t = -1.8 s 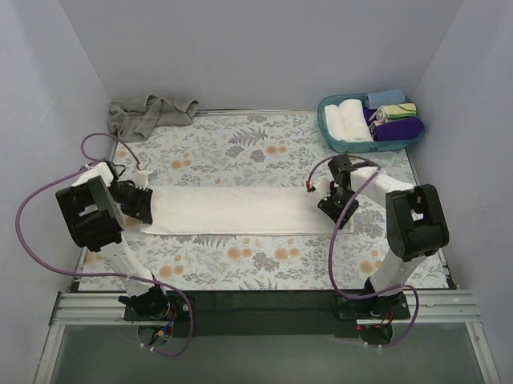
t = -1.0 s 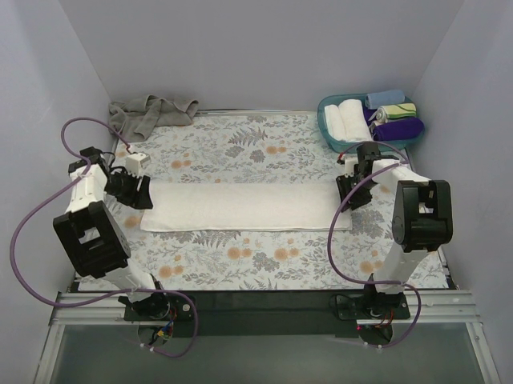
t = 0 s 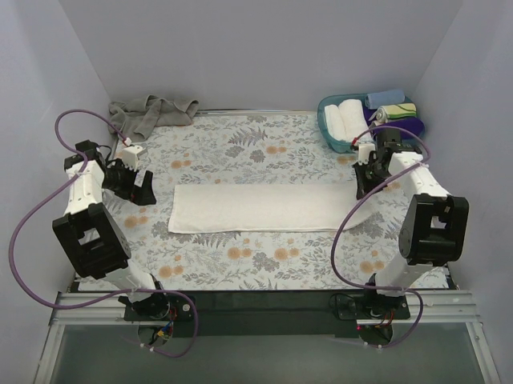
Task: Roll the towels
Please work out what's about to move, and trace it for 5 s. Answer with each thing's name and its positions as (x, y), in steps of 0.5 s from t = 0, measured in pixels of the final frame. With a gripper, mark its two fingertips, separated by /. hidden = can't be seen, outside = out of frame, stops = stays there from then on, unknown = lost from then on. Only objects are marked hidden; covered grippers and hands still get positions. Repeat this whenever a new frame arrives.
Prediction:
long white towel: (272, 207) (252, 208) (249, 208) (248, 208) (248, 208) (247, 207) (244, 201) (245, 199) (247, 196) (246, 188) (246, 185)
robot's left gripper: (136, 191)/(157, 201) (138, 195)/(159, 201) (136, 196)/(158, 201) (135, 196)/(157, 201) (167, 192)/(176, 198) (196, 220)/(197, 221) (203, 172)/(205, 173) (212, 165)/(215, 168) (231, 179)/(233, 180) (235, 165)/(245, 177) (209, 160)/(219, 182)
robot's right gripper: (357, 198)/(359, 197) (310, 206)/(311, 206) (287, 203)/(288, 203) (282, 207)/(283, 207) (276, 191)/(281, 188) (306, 192)/(309, 191) (301, 233)/(304, 230) (291, 225)/(294, 222) (286, 242)/(287, 242) (280, 242)/(283, 240) (263, 202)/(266, 199)

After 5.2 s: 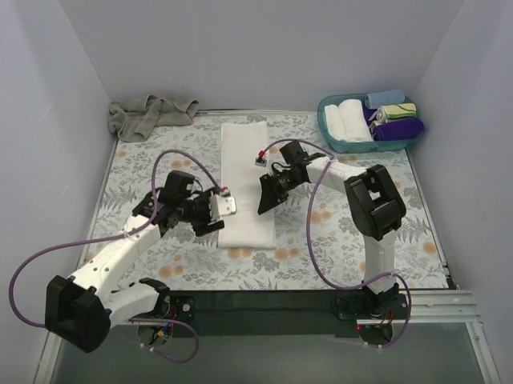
long white towel: (246, 185) (246, 185) (245, 190) (245, 196) (245, 197) (244, 194) stops
robot's left gripper: (217, 207)/(220, 226) (239, 241)/(235, 256) (241, 242)/(240, 246) (247, 260)/(246, 263) (248, 247)/(248, 250) (243, 233)/(243, 235) (242, 231)/(242, 233) (242, 229)/(242, 232) (221, 220)/(223, 227) (216, 200)/(219, 223) (245, 228)/(241, 251)
robot's right gripper: (258, 212)/(261, 210) (262, 217)/(264, 216) (261, 218)/(263, 217) (264, 226)/(266, 224) (261, 227)/(263, 225) (259, 225)/(263, 222) (264, 221)/(271, 211) (266, 231)/(269, 228) stops

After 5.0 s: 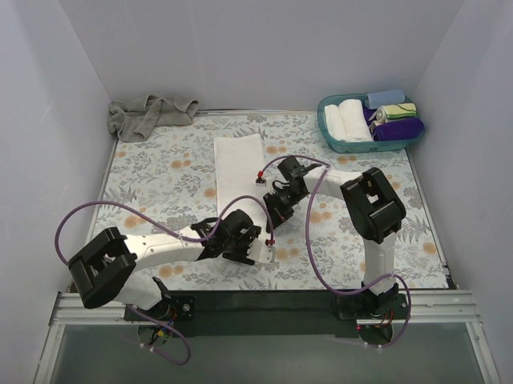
long white towel: (244, 192) (244, 193) (243, 197) (240, 202) (240, 204) (236, 207) stops
robot's left gripper: (244, 231)/(241, 249) (244, 234)/(244, 238) (248, 247)/(248, 249) (247, 252)/(248, 252) (244, 252)/(245, 253) (221, 249)/(222, 253) (204, 223)/(208, 234) (216, 233)/(215, 257) (222, 256)/(221, 261) stops
robot's right gripper: (267, 231)/(268, 231) (267, 229)/(275, 225) (287, 212)/(294, 198) (265, 247)/(265, 230) (259, 249)/(259, 247) (254, 249)/(254, 248) (251, 252)/(251, 251) (248, 253)/(249, 253) (248, 252)/(248, 252) (256, 241)/(260, 241) (264, 227)/(269, 209)

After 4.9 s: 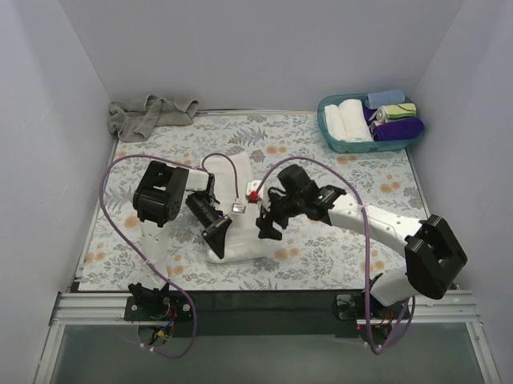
long white towel: (233, 208) (233, 208) (233, 209) (243, 208) (253, 206) (259, 206) stops
robot's left gripper: (223, 258)/(223, 258) (223, 257)/(223, 258) (217, 238)/(218, 240) (217, 213)/(220, 217) (228, 204)/(232, 207) (223, 197)/(225, 218) (254, 238)/(248, 257) (256, 248)/(254, 252) (257, 246)/(256, 248) stops
robot's right gripper: (259, 234)/(262, 214) (250, 259)/(247, 244) (249, 256)/(248, 254) (257, 256)/(257, 254) (264, 252)/(264, 251) (267, 254)/(267, 254) (268, 254)/(269, 254) (275, 237)/(277, 235) (304, 203)/(309, 195) (279, 235)/(281, 219) (271, 251)/(270, 238)

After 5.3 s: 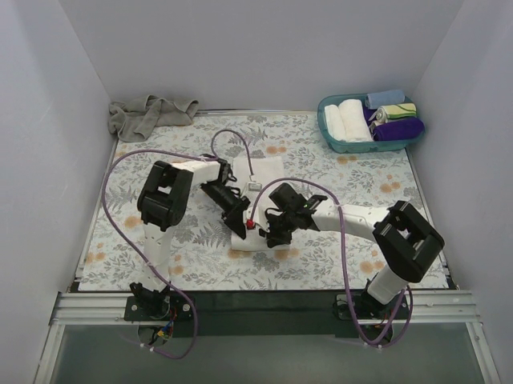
long white towel: (260, 205) (261, 206) (262, 208) (263, 210) (262, 210) (262, 211) (261, 212) (263, 218) (262, 224) stops
robot's left gripper: (245, 234)/(246, 238) (222, 196)/(226, 215) (255, 231)/(249, 254) (256, 241)/(255, 246) (254, 241)/(254, 244) (255, 239)/(255, 240) (255, 240)/(255, 241) (228, 208)/(230, 218) (236, 229)/(233, 253) (249, 247)/(246, 255) (249, 255)/(248, 258)
robot's right gripper: (269, 244)/(269, 242) (268, 244)/(268, 242) (268, 248)/(268, 248) (272, 243)/(274, 242) (296, 207)/(301, 197) (282, 237)/(284, 216) (271, 241)/(271, 238) (269, 249)/(269, 246) (264, 255)/(265, 254) (265, 255)/(266, 255) (287, 214)/(291, 206)

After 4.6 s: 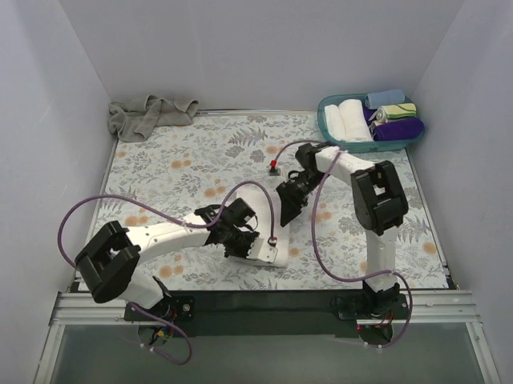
robot's left gripper: (249, 254)/(247, 258) (252, 248)/(252, 250) (252, 247)/(252, 248) (242, 224)/(242, 230) (215, 196)/(218, 215) (235, 239)/(228, 263) (241, 246)/(240, 250) (248, 251)/(247, 256) (250, 247)/(250, 248) (248, 248)/(248, 249) (243, 235)/(243, 240)
robot's right gripper: (281, 226)/(284, 220) (295, 224)/(298, 206) (277, 250)/(276, 234) (270, 247)/(270, 246) (262, 255)/(263, 255) (262, 255)/(262, 255) (265, 252)/(267, 253) (287, 215)/(291, 206) (294, 234)/(297, 220) (274, 251)/(273, 232) (269, 246)/(269, 244)

